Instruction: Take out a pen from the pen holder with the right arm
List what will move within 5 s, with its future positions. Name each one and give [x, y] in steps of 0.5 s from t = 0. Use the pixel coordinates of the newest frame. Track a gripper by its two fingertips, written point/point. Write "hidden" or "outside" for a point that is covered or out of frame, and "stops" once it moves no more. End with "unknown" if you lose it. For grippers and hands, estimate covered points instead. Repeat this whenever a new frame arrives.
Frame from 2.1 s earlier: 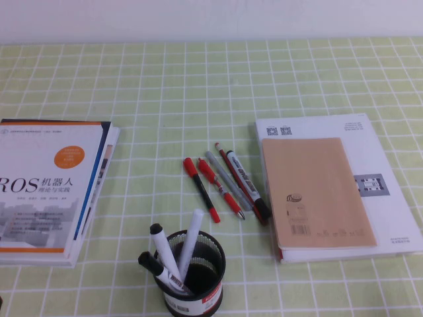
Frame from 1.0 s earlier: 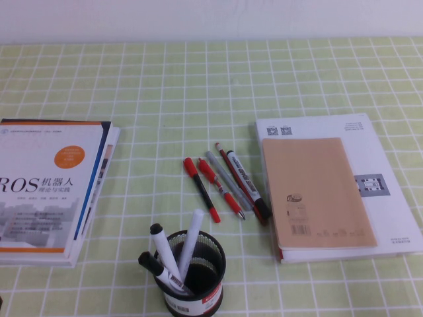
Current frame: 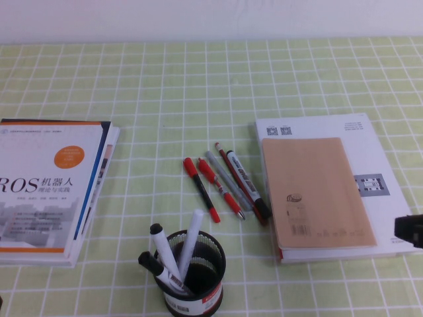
all-white pen: [188, 250] [188, 250] [188, 250] [188, 250] [188, 250] [188, 250] [188, 250] [192, 251] [198, 244] [201, 224] [205, 204]
white marker with black end: [169, 259] [169, 259] [169, 259] [169, 259] [169, 259] [169, 259] [169, 259] [169, 258] [175, 257] [190, 256] [205, 255]
white marker with black cap: [167, 276] [167, 276] [167, 276] [167, 276] [167, 276] [167, 276] [167, 276] [167, 276] [168, 273] [171, 267] [175, 261]
black robot gripper: [396, 234]/[396, 219] [277, 258]/[267, 223] [218, 275]/[206, 227] [203, 268]/[195, 219] [196, 263]/[190, 216] [186, 256]/[184, 213] [183, 252]/[185, 212] [180, 248]/[187, 209] [180, 238]/[190, 196] [183, 220]/[186, 168] [186, 202]/[182, 139]

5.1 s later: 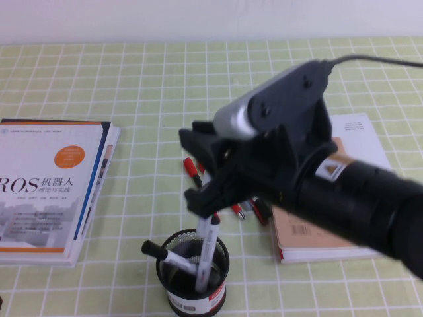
all-white pen: [206, 199] [248, 195] [250, 192] [224, 191] [199, 190] [197, 195] [189, 196] stops
black robot gripper: [187, 198]/[181, 133] [213, 168]/[208, 141] [211, 157]/[203, 145] [188, 159]/[176, 147] [166, 160]/[149, 149] [168, 166]/[153, 155] [181, 145]/[164, 132] [236, 137]/[217, 118] [329, 209]/[318, 180] [399, 286]/[393, 271] [407, 287]/[403, 273]

